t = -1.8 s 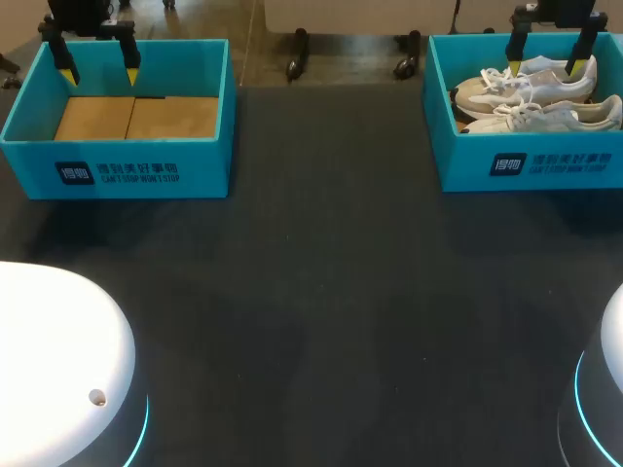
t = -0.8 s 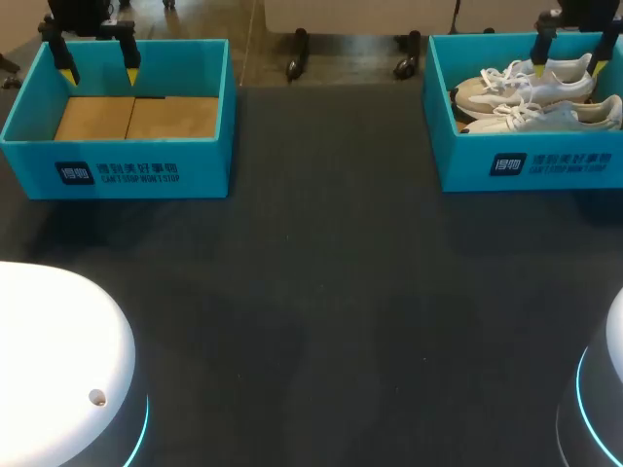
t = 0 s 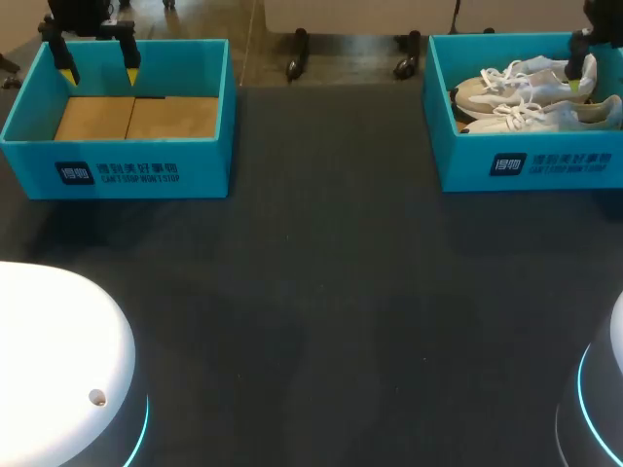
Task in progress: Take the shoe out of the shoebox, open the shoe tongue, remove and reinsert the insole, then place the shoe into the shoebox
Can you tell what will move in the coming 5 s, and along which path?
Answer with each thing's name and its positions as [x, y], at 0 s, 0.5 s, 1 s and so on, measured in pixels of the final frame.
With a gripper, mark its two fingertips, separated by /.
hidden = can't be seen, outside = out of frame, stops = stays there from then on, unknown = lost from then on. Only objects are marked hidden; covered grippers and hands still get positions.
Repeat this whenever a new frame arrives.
robot's right gripper: [577, 92]/outside [589, 102]/outside [588, 108]/outside [595, 110]/outside [601, 114]/outside [599, 118]/outside [611, 118]/[615, 118] [603, 118]/outside [589, 118]/outside [587, 122]/outside [589, 127]/outside

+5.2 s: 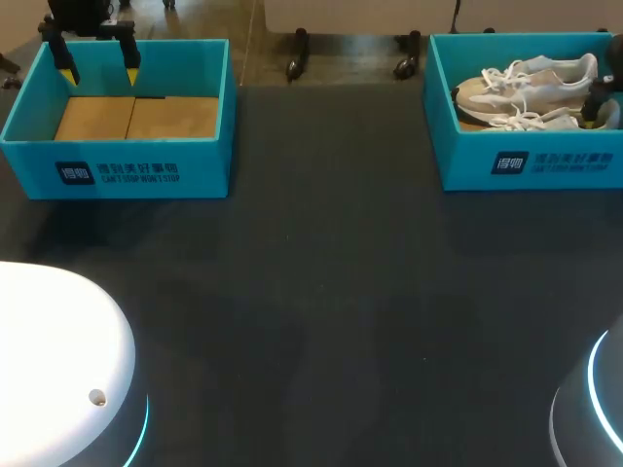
white sneaker: [546, 131] [548, 132] [548, 112] [549, 91] [550, 77] [543, 81] [537, 94] [538, 96] [520, 144] [502, 172] [475, 199]
robot's right gripper: [588, 129]/outside [602, 134]/[620, 132] [609, 123]/[615, 122] [621, 95]/outside outside outside outside outside [608, 152]/[616, 152] [599, 168]/[607, 168] [558, 210]/[565, 210]

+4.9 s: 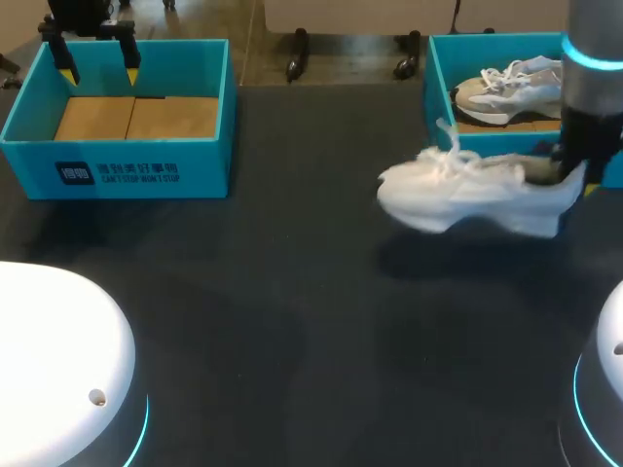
white sneaker: [479, 195] [457, 218] [420, 257] [380, 296] [354, 313] [338, 315] [333, 316] stops
robot's right gripper: [570, 195]/[578, 195] [540, 227]/[547, 227] [522, 254]/[529, 253] [476, 285]/[483, 284] [451, 297]/[458, 296] [432, 301]/[439, 300] [426, 305]/[433, 304] [417, 306]/[429, 305] [393, 304]/[441, 297] [401, 284]/[455, 270] [417, 287]/[456, 263]

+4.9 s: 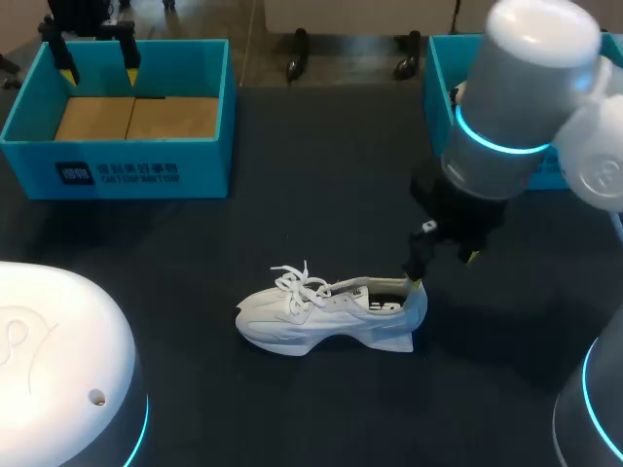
robot's right gripper: [416, 284]/[459, 262] [427, 281]/[450, 255] [454, 288]/[458, 259] [456, 298]/[460, 265] [476, 306]/[477, 269] [476, 309]/[477, 271] [495, 319]/[495, 279] [486, 327]/[486, 285] [453, 339]/[456, 297] [444, 341]/[449, 298] [423, 340]/[433, 297]

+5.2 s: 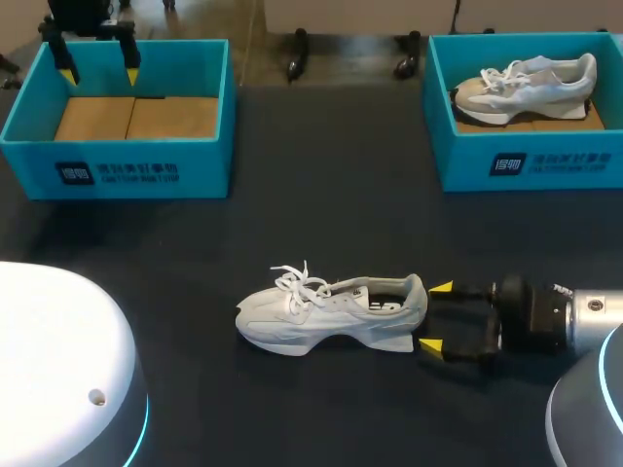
robot's left gripper: [80, 82]/[131, 81] [80, 82]/[131, 81] [80, 82]/[131, 81] [80, 82]/[131, 81] [80, 82]/[131, 81] [80, 82]/[131, 81] [80, 82]/[131, 81] [80, 82]/[131, 81] [80, 82]/[131, 81] [81, 82]/[131, 81] [140, 108]/[191, 110]
robot's right gripper: [421, 342]/[430, 298] [412, 336]/[419, 292] [399, 340]/[404, 296] [391, 337]/[396, 293] [384, 337]/[388, 292] [380, 331]/[382, 295] [379, 331]/[381, 296] [377, 337]/[378, 293] [376, 335]/[377, 297] stops

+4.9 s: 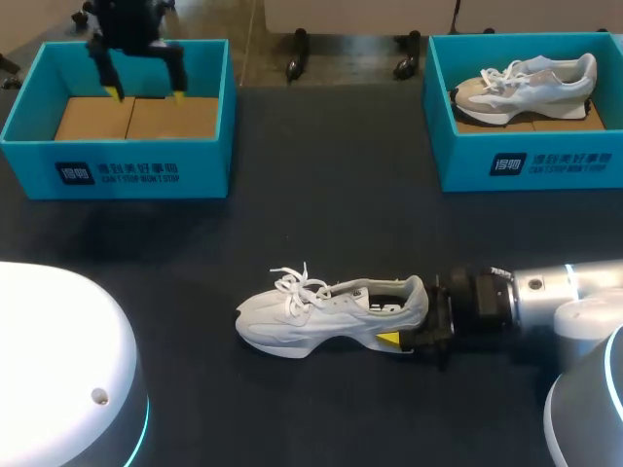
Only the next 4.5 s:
robot's left gripper: [127, 101]/[178, 103] [162, 127]/[214, 130] [178, 136]/[231, 138] [187, 144]/[241, 145] [205, 159]/[260, 160] [245, 214]/[302, 216] [255, 222]/[312, 225] [297, 256]/[355, 263] [321, 276]/[375, 287] [318, 283]/[370, 300]

